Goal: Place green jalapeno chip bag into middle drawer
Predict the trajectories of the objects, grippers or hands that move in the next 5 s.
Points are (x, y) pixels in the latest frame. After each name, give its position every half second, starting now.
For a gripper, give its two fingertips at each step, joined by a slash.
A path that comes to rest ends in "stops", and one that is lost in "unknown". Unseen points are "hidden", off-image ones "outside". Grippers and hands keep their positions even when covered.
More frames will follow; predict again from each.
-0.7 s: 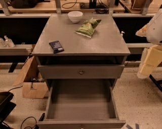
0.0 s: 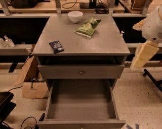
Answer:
robot gripper with yellow fingers: (134, 68)/(133, 27) (115, 43)/(123, 10) (107, 35)/(118, 4) (101, 34)/(112, 5) (89, 32)/(99, 7) (84, 34)/(95, 10) (79, 36)/(91, 13) (76, 36)/(89, 16) (78, 35)/(90, 19) (81, 31)/(86, 25) (82, 30)/(84, 26)

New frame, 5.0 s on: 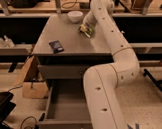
green jalapeno chip bag: (88, 28) (88, 28) (86, 26) (84, 23) (85, 13) (87, 7) (88, 32) (91, 60) (90, 65) (90, 70) (90, 84)
robot gripper with yellow fingers: (82, 30)/(84, 26) (82, 30)/(84, 26) (80, 28)/(83, 24) (77, 25)/(80, 21) (79, 13)/(81, 9) (80, 5)/(82, 1) (82, 31)/(84, 25) (84, 60)/(87, 53) (84, 66)/(87, 59) (84, 71)/(87, 64) (86, 85)/(87, 79)

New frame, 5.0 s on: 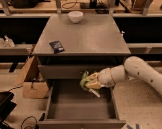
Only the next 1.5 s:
green jalapeno chip bag: (90, 84) (91, 86) (91, 89) (91, 91)
robot gripper with yellow fingers: (86, 85)/(87, 79) (86, 88)/(88, 82) (86, 91)/(88, 85) (87, 92)/(88, 86)

